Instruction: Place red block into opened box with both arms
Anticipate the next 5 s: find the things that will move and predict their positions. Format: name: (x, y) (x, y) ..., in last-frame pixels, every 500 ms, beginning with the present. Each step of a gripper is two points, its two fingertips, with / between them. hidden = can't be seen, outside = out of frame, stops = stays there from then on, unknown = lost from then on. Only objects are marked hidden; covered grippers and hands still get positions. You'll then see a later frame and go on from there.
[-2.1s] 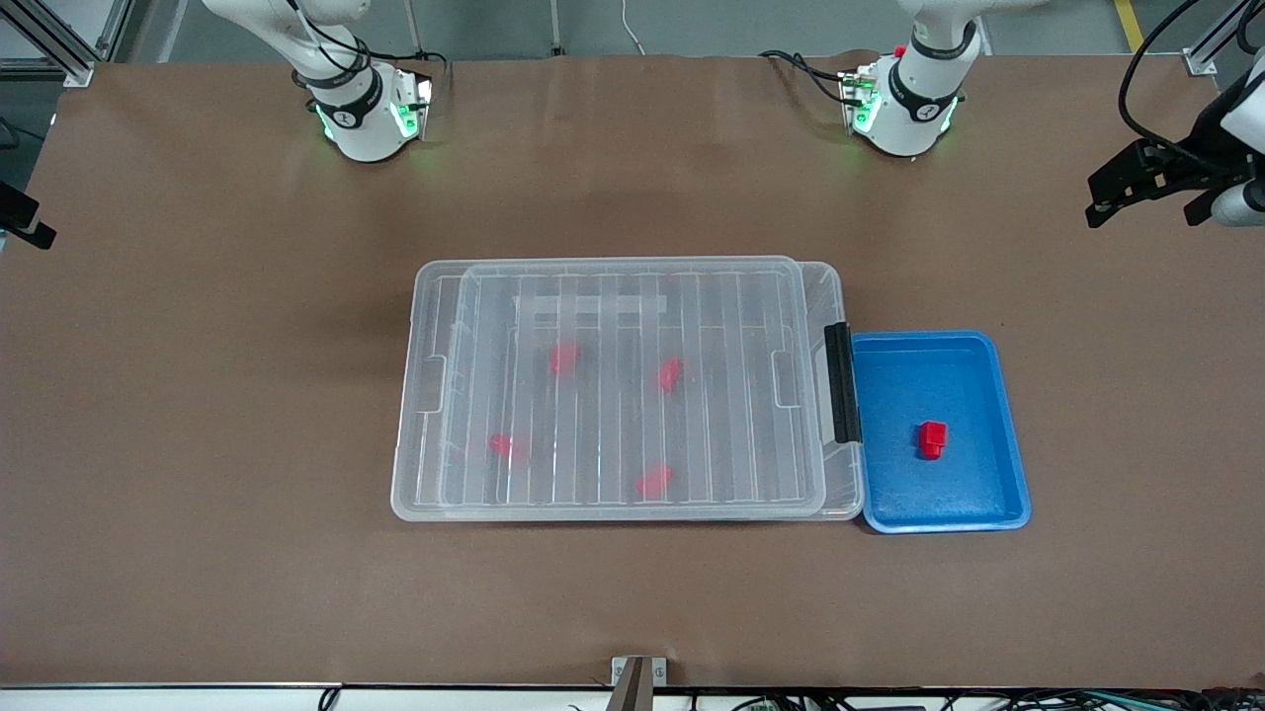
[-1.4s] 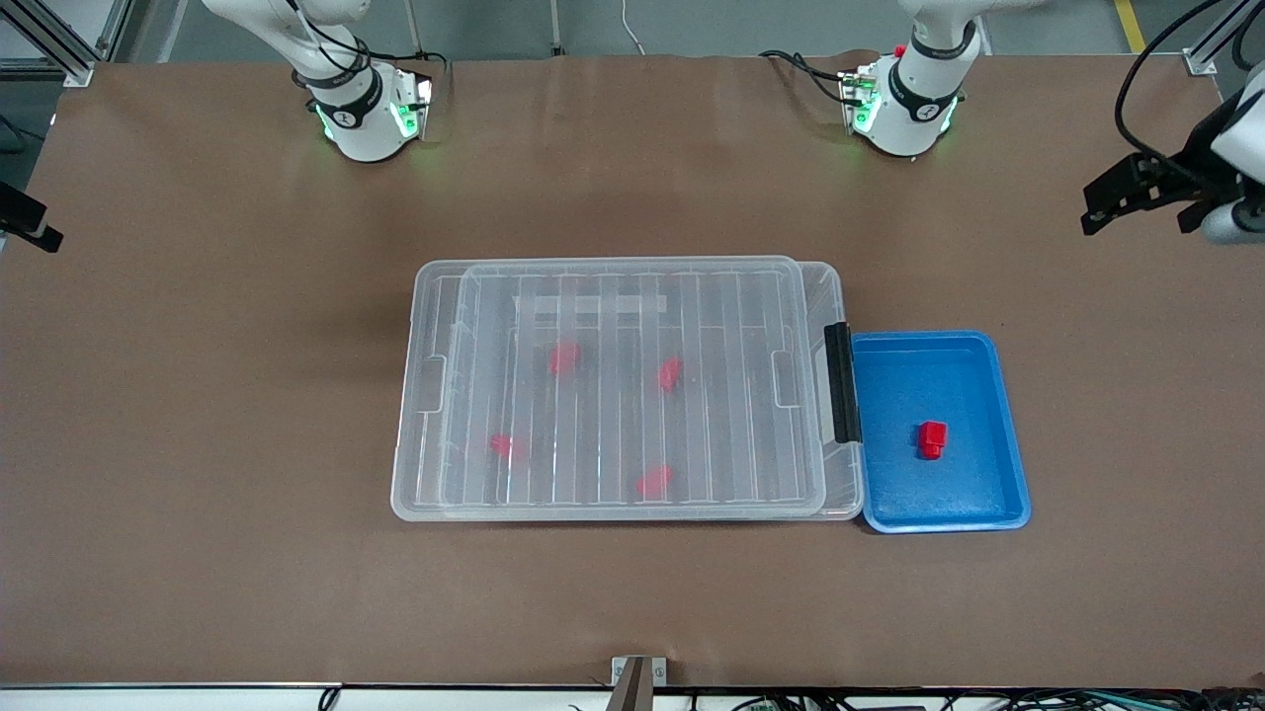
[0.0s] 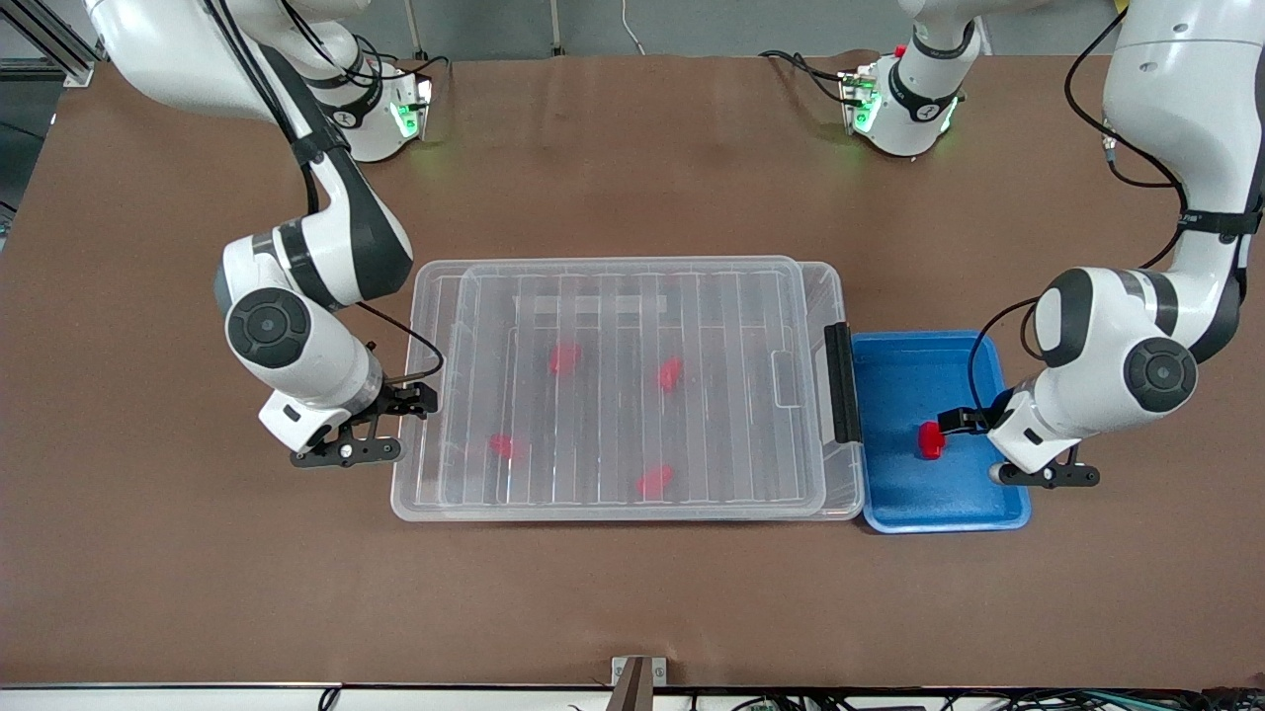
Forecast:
clear plastic lid: (611, 387) (603, 387) (594, 387) (564, 388) (529, 389) (501, 390) (477, 390) (462, 391) stops
red block: (931, 438) (931, 440) (931, 440) (936, 448) (915, 438) (888, 421) hidden hidden hidden hidden hidden
robot's left gripper: (946, 431)/(1003, 431) (929, 438)/(979, 439) (917, 437)/(956, 439) (921, 442)/(941, 443) (918, 439)/(941, 441) (824, 398)/(847, 398) (767, 394)/(788, 391) (734, 396)/(754, 393) (722, 396)/(741, 394) (713, 400)/(750, 395) (730, 415)/(787, 407)
robot's right gripper: (358, 418)/(421, 412) (355, 421)/(418, 414) (335, 426)/(398, 418) (300, 428)/(365, 419) (270, 427)/(335, 416) (234, 425)/(300, 413) (210, 425)/(277, 410) (194, 426)/(262, 411) (123, 390)/(201, 384) outside/(53, 279) outside/(42, 275)

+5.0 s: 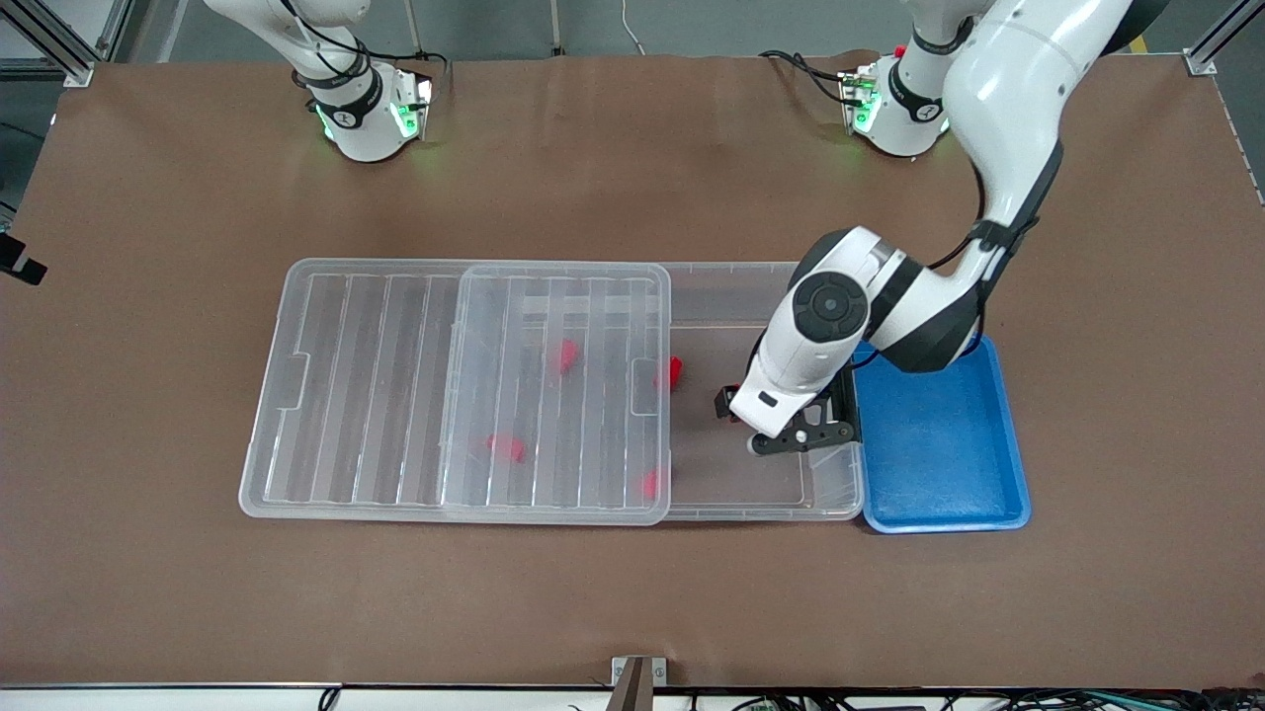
clear plastic lid: (462, 391) (462, 391) (462, 391) (462, 391) (462, 391) (462, 391) (463, 391) (467, 391) (503, 393) (547, 395) (571, 395)
robot's left gripper: (734, 415)/(792, 407) (805, 406)/(874, 393) (915, 373)/(992, 352) (1006, 297)/(1091, 284) (1079, 222)/(1168, 218) (1085, 212)/(1172, 209) (1085, 213)/(1172, 210) (1103, 213)/(1191, 208) (1109, 213)/(1197, 208) (1113, 208)/(1201, 202) (1107, 216)/(1193, 210)
robot's right gripper: outside/(39, 277) outside/(44, 282) outside/(50, 282) outside/(67, 302) (114, 380)/(161, 377) (214, 392)/(214, 392) (246, 390)/(246, 390) (271, 385)/(272, 385) (307, 383)/(308, 383) (343, 382)/(344, 382) (366, 384)/(367, 384)

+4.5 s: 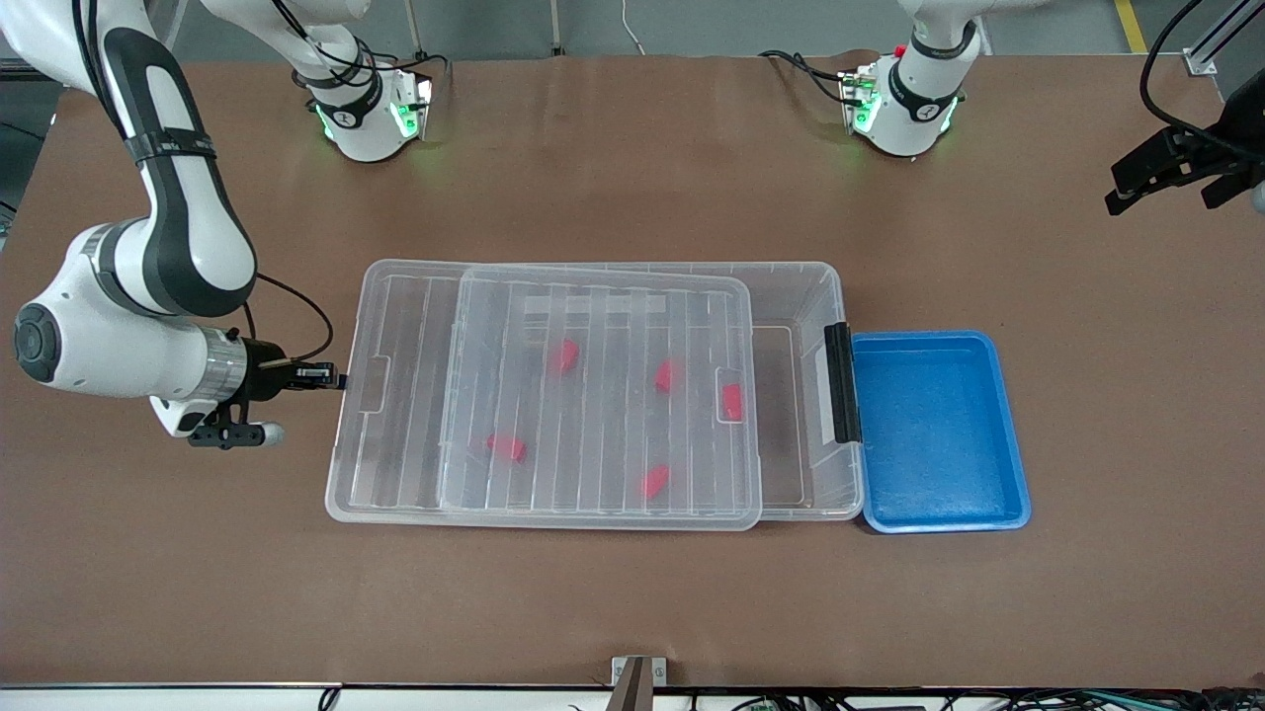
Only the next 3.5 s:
clear plastic lid: (550, 395) (573, 395) (596, 395) (607, 395) stops
robot's right gripper: (345, 382)/(345, 382) (368, 384)/(368, 384) (390, 388)/(391, 388) (394, 395)/(395, 395) (269, 391)/(271, 391) (85, 325)/(119, 328) (15, 244)/(95, 251) (18, 251)/(98, 258)

